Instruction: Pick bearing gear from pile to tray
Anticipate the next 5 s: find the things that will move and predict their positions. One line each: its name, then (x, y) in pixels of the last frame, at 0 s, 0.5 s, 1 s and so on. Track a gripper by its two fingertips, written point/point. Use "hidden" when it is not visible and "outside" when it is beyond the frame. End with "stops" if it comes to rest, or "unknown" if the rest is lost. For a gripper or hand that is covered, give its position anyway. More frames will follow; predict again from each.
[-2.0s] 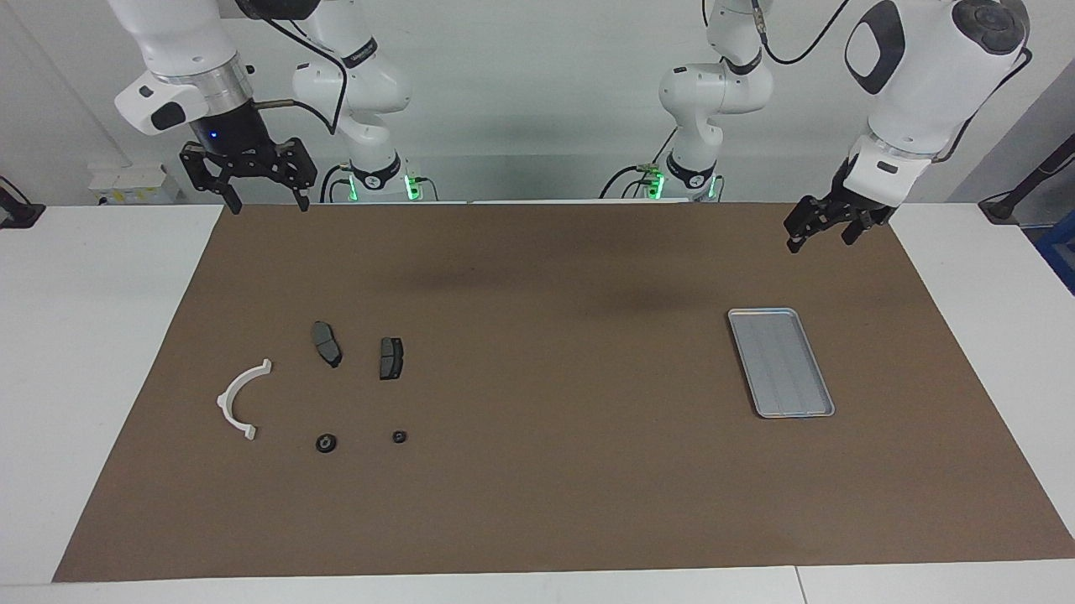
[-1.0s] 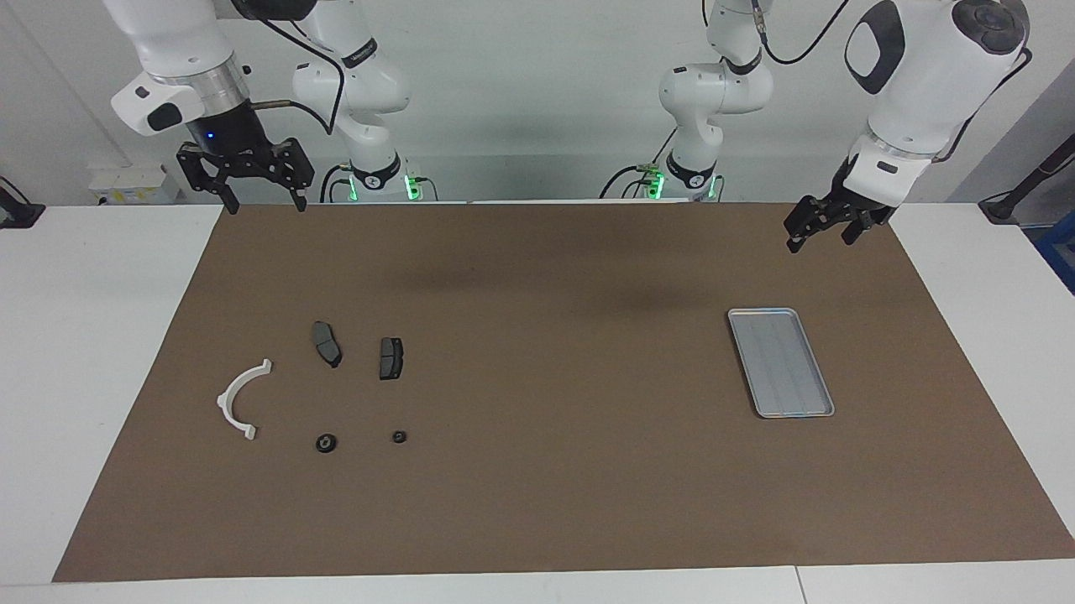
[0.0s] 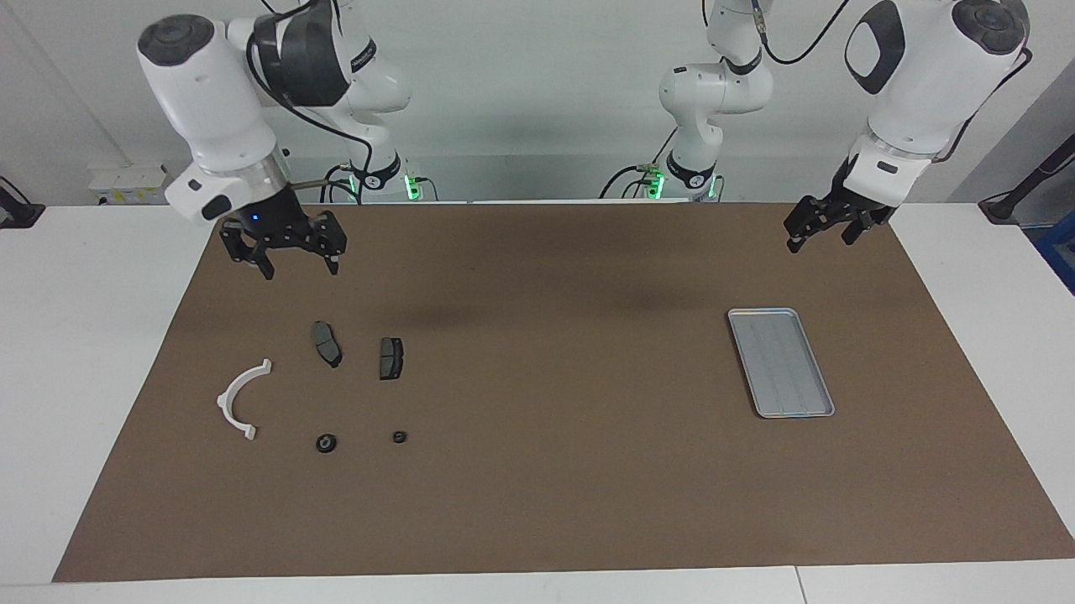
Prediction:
small black bearing gear: (400, 436) (400, 436) (400, 436) (400, 436) (400, 436) (400, 436) (400, 436) (397, 435) (392, 431) (441, 342) (562, 292)
robot's right gripper: (273, 275)/(333, 271) (338, 354)/(389, 357) (363, 401)/(411, 406) (364, 416)/(413, 421) (366, 426)/(413, 431) (371, 428)/(408, 433) (380, 430)/(407, 434) (393, 432)/(405, 434) (388, 427)/(400, 429) (427, 334)/(440, 337) (563, 283)/(574, 288)

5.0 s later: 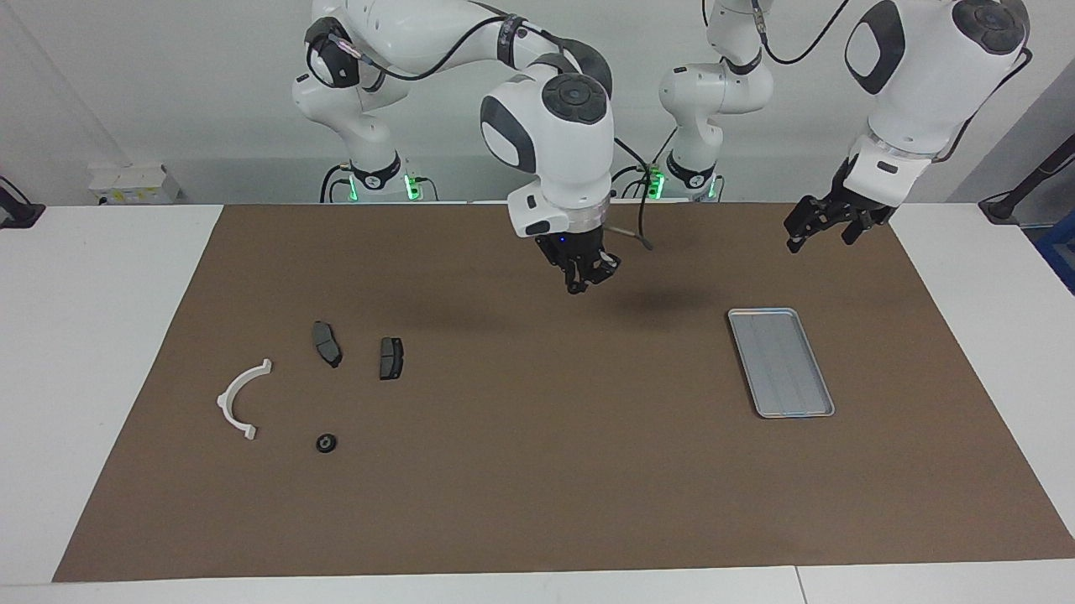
small black bearing gear: (574, 289) (600, 329) (603, 354) stops
robot's left gripper: (797, 248)/(847, 240) (797, 248)/(847, 240) (797, 248)/(847, 240) (797, 248)/(847, 240) (797, 248)/(847, 240) (797, 248)/(847, 240) (770, 249)/(822, 244) (658, 310)/(705, 301) (592, 365)/(628, 349) (590, 373)/(621, 358) (590, 371)/(614, 359)
robot's right gripper: (571, 283)/(581, 288) (598, 325)/(608, 330) (601, 351)/(611, 356) (599, 354)/(610, 360) (573, 338)/(610, 360) (492, 345)/(543, 359) (320, 391)/(379, 387) (288, 418)/(343, 414) (299, 444)/(350, 440) (303, 444)/(353, 440) (295, 442)/(345, 439)

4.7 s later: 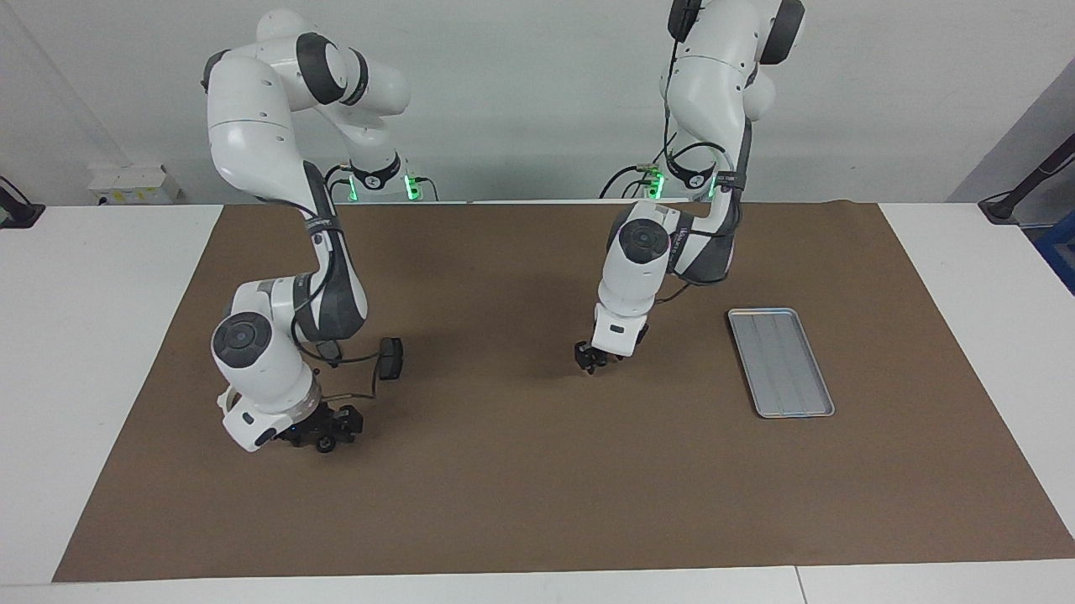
small black bearing gear: (601, 361) (601, 361) (601, 361) (601, 361) (624, 359) (718, 349) (771, 339) (771, 330) (774, 329) (768, 330) (765, 331)
large black bearing gear: (326, 443) (326, 443) (326, 443) (326, 443) (335, 433) (385, 388) (499, 330) (582, 304) (618, 331) (621, 345) (621, 351)
robot's left gripper: (591, 373)/(617, 360) (590, 371)/(613, 359) (591, 372)/(611, 362) (593, 372)/(609, 364) (614, 365)/(623, 360) (732, 355)/(743, 352) (770, 345)/(782, 344) (769, 333)/(779, 332) (772, 333)/(783, 332) (767, 334)/(777, 333) (759, 336)/(771, 334)
robot's right gripper: (300, 442)/(350, 439) (295, 441)/(345, 439) (308, 443)/(340, 442) (314, 444)/(333, 443) (314, 440)/(334, 439) (373, 385)/(394, 386) (496, 323)/(515, 329) (574, 300)/(591, 308) (611, 331)/(627, 339) (614, 344)/(629, 352) (614, 352)/(629, 359)

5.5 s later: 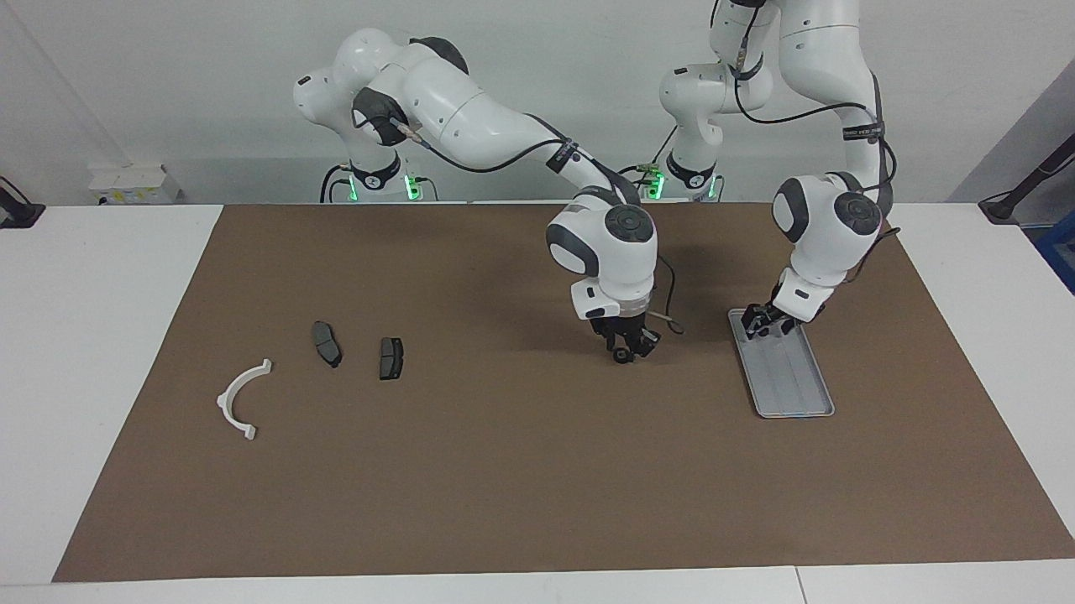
robot's left gripper: (752, 338)/(784, 332) (748, 349)/(781, 342) (742, 352)/(775, 344) (703, 360)/(737, 349) (640, 375)/(671, 360) (607, 372)/(638, 357) (611, 369)/(641, 354) (612, 367)/(639, 354) (609, 367)/(634, 354) stops
robot's right gripper: (613, 350)/(632, 360) (599, 346)/(638, 366) (567, 356)/(610, 377) (499, 340)/(549, 357) (469, 331)/(521, 345) (401, 321)/(460, 319) (359, 315)/(420, 310) (315, 322)/(376, 317) (283, 304)/(347, 301) (258, 252)/(323, 251) (263, 217)/(328, 217)

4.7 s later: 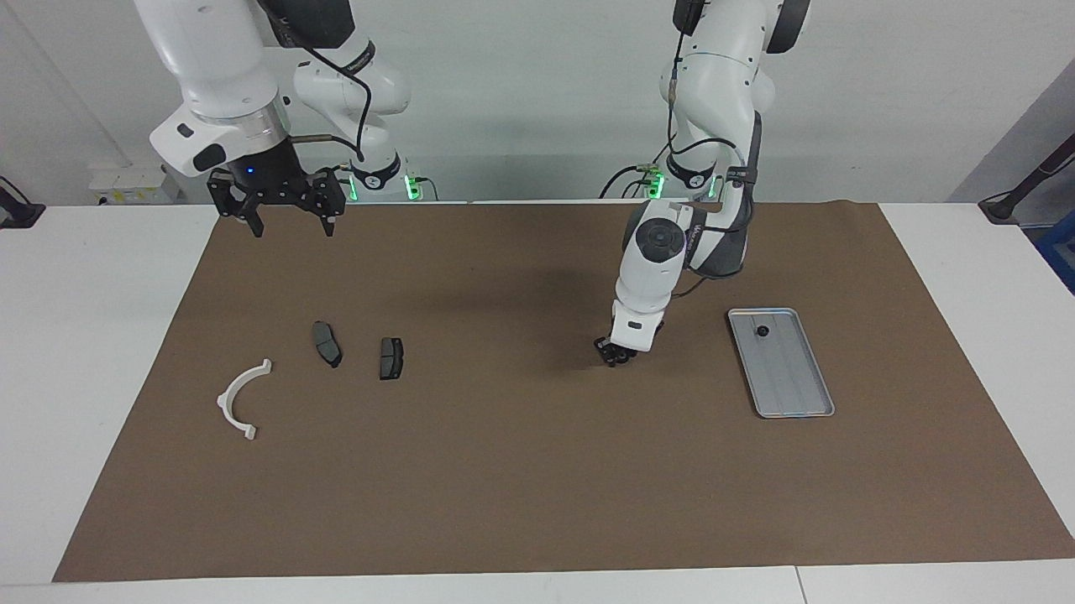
large black bearing gear: (621, 356) (646, 358) (733, 364) (781, 372) (781, 380) stops
robot's left gripper: (612, 365)/(631, 355) (631, 366)/(644, 359) (745, 371)/(760, 366) (779, 377)/(795, 375) (777, 385)/(793, 383) (775, 385)/(794, 383) (780, 375)/(825, 369) (821, 310)/(868, 301) (826, 284)/(875, 277) (829, 273)/(879, 266) (833, 256)/(885, 249)
robot's right gripper: (262, 232)/(327, 232) (261, 211)/(327, 212) (252, 208)/(316, 209) (260, 214)/(325, 214) (260, 219)/(323, 219) (253, 219)/(315, 219) (246, 220)/(310, 220) (239, 221)/(303, 223) (246, 221)/(308, 222) (250, 218)/(312, 219) (242, 218)/(303, 220)

